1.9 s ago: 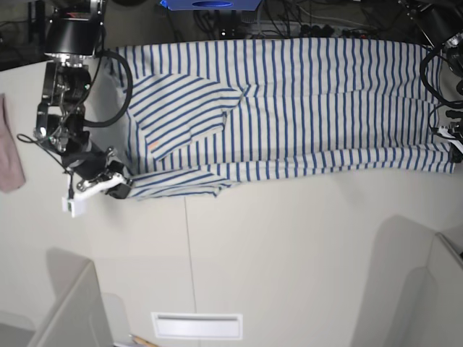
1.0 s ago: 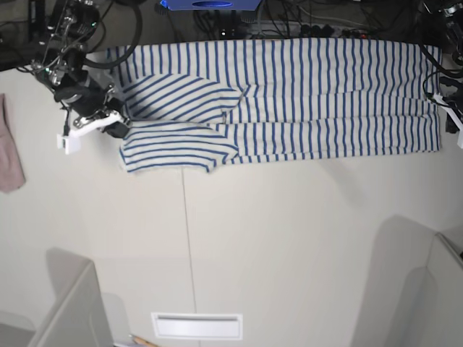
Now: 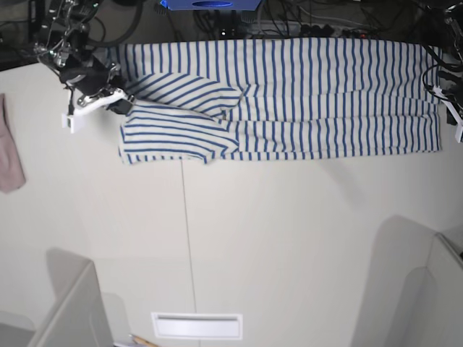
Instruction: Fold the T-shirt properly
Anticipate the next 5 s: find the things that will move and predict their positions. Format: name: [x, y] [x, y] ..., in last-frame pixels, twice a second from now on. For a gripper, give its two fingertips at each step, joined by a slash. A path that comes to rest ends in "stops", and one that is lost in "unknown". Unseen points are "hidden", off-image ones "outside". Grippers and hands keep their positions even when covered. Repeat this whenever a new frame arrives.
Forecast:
robot's left gripper: [448, 119]/[447, 119] [447, 115]/[447, 115] [455, 123]/[440, 118] [462, 118]/[435, 117] [444, 138]/[414, 127] [421, 131]/[397, 108] [415, 126]/[400, 112] outside/[449, 124] [449, 101]/[427, 104] [442, 108]/[424, 116] [433, 112]/[419, 119]
robot's right gripper: [123, 114]/[123, 114] [125, 111]/[125, 111] [125, 106]/[125, 106] [126, 118]/[109, 107] [126, 124]/[110, 113] stops

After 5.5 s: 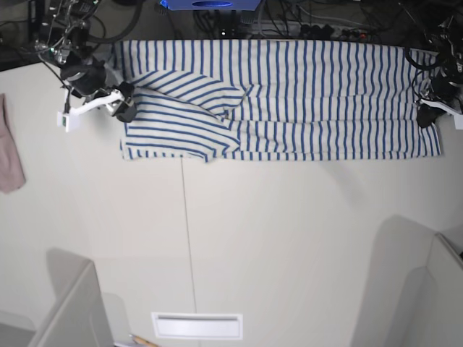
blue and white striped T-shirt: [278, 100] [279, 98] [267, 98] [252, 98] [244, 98] [240, 98] stops
robot's left gripper: [420, 117]/[419, 118] [426, 111]/[425, 111] [390, 113]/[388, 113] [337, 103]/[335, 102] [307, 114]/[305, 113] [273, 127]/[271, 126] [259, 123]/[258, 122] [279, 144]/[243, 127] [447, 112]/[433, 113] [444, 88]/[444, 88] [328, 103]/[328, 103]
robot's right gripper: [126, 123]/[109, 112] [126, 123]/[110, 112] [127, 124]/[110, 113] [127, 124]/[110, 113] [130, 122]/[113, 111] [130, 122]/[113, 111] [130, 126]/[113, 115] [149, 126]/[130, 119] [243, 89]/[227, 90] [256, 98]/[234, 100] [190, 123]/[190, 123]

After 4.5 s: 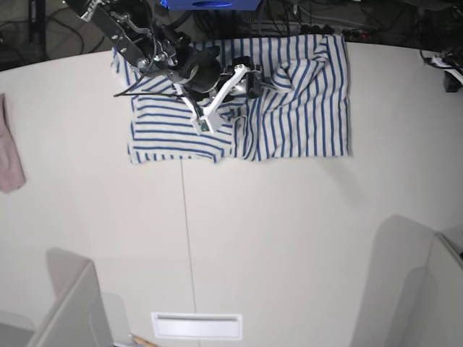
blue and white striped T-shirt: [238, 98] [238, 100] [233, 109] [234, 155] stops
robot's left gripper: [444, 88]/[444, 88] [328, 103]/[328, 103] [326, 124]/[326, 124] [326, 178]/[326, 178] [416, 160]/[416, 160] [449, 90]/[449, 90] [458, 86]/[458, 86] [458, 86]/[458, 86] [455, 83]/[455, 83] [444, 85]/[444, 85] [443, 85]/[443, 85]
robot's right gripper: [256, 98]/[234, 100] [190, 123]/[190, 123] [164, 127]/[164, 127] [164, 182]/[164, 182] [240, 175]/[240, 175] [308, 141]/[287, 151] [297, 153]/[273, 156] [293, 161]/[269, 164] [281, 150]/[280, 150] [258, 152]/[256, 152] [251, 131]/[237, 131]

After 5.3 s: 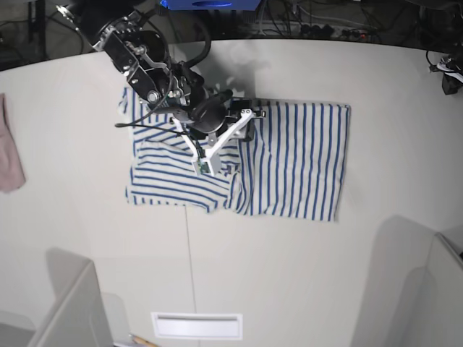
blue and white striped T-shirt: [236, 155] [236, 155] [236, 155] [236, 155] [236, 155] [236, 155] [228, 155] [215, 157] [226, 157] [238, 153] [246, 151]
robot's left gripper: [444, 92]/[444, 92] [409, 109]/[409, 109] [412, 112]/[412, 112] [412, 113]/[412, 113] [412, 114]/[412, 114] [413, 131]/[413, 131] [368, 137]/[368, 137] [292, 137]/[292, 137] [293, 135]/[293, 135] [339, 138]/[339, 138] [412, 129]/[412, 129]
robot's right gripper: [249, 141]/[231, 140] [235, 127]/[234, 127] [156, 181]/[140, 173] [113, 163]/[94, 147] [167, 154]/[144, 147] [167, 151]/[154, 146] [163, 151]/[162, 150] [148, 176]/[146, 175] [186, 191]/[184, 191] [240, 176]/[238, 176] [258, 161]/[256, 161]

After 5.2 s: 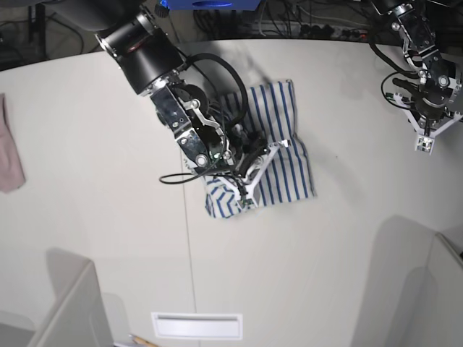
robot's left gripper: [415, 127]/[415, 127] [415, 127]/[415, 127] [416, 128]/[416, 128] [458, 121]/[458, 121] [453, 116]/[453, 116] [421, 119]/[421, 119] [360, 127]/[328, 122] [317, 146]/[292, 147] [299, 150]/[275, 154] [296, 145]/[294, 146] [292, 151]/[292, 151]
robot's right gripper: [263, 159]/[255, 160] [284, 169]/[255, 173] [319, 165]/[292, 180] [251, 157]/[251, 157] [264, 116]/[264, 116] [284, 99]/[284, 99] [217, 117]/[217, 117] [209, 102]/[208, 102] [211, 104]/[211, 104] [211, 107]/[211, 107] [197, 101]/[197, 101]

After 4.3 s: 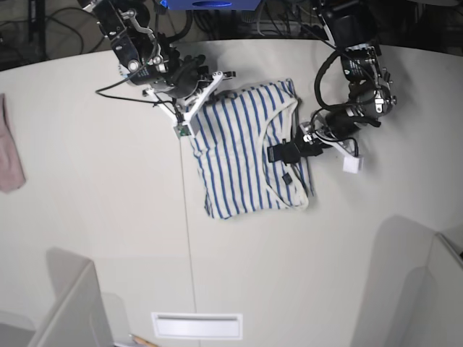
blue and white striped T-shirt: [249, 150] [251, 151] [254, 151] [254, 151] [254, 151] [254, 151] [255, 148] [269, 142] [272, 138] [248, 143] [234, 146]
robot's left gripper: [300, 148]/[285, 154] [299, 151]/[299, 151] [311, 149]/[311, 149] [327, 144]/[314, 149] [315, 135]/[294, 151] [293, 138]/[265, 148] [278, 135]/[275, 135] [300, 131]/[297, 130] [314, 155]/[312, 152] [272, 170]/[273, 167] [244, 171]/[244, 167]
robot's right gripper: [211, 104]/[211, 104] [201, 108]/[201, 108] [196, 100]/[196, 100] [189, 108]/[189, 108] [189, 102]/[189, 102] [189, 101]/[189, 101] [187, 105]/[187, 105] [139, 114]/[139, 114] [133, 116]/[133, 116] [110, 125]/[110, 124] [104, 121]/[104, 121]

